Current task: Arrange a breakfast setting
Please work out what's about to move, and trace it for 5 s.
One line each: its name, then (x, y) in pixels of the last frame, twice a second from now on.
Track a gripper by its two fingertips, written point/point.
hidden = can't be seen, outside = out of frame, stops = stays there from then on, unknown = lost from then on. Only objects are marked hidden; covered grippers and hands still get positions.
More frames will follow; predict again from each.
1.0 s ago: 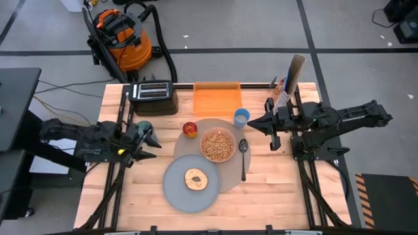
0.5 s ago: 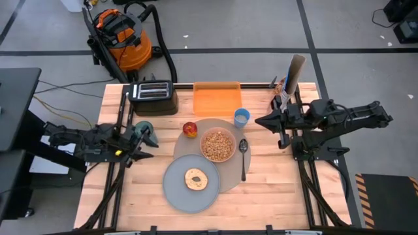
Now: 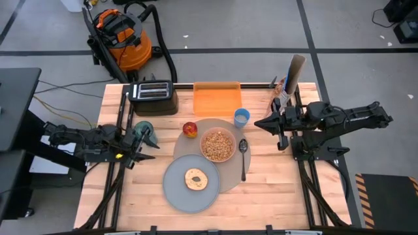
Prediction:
robot's left gripper: (159, 148)/(155, 158) (160, 148)/(156, 157) (161, 142)/(158, 152) (158, 139)/(155, 149) (160, 140)/(157, 150) stops
robot's right gripper: (254, 124)/(254, 123) (262, 126)/(261, 126) (266, 131)/(266, 131) (265, 132)/(265, 132) (264, 134)/(263, 133) (263, 135)/(263, 135) (266, 140)/(266, 140) (261, 132)/(261, 132) stops

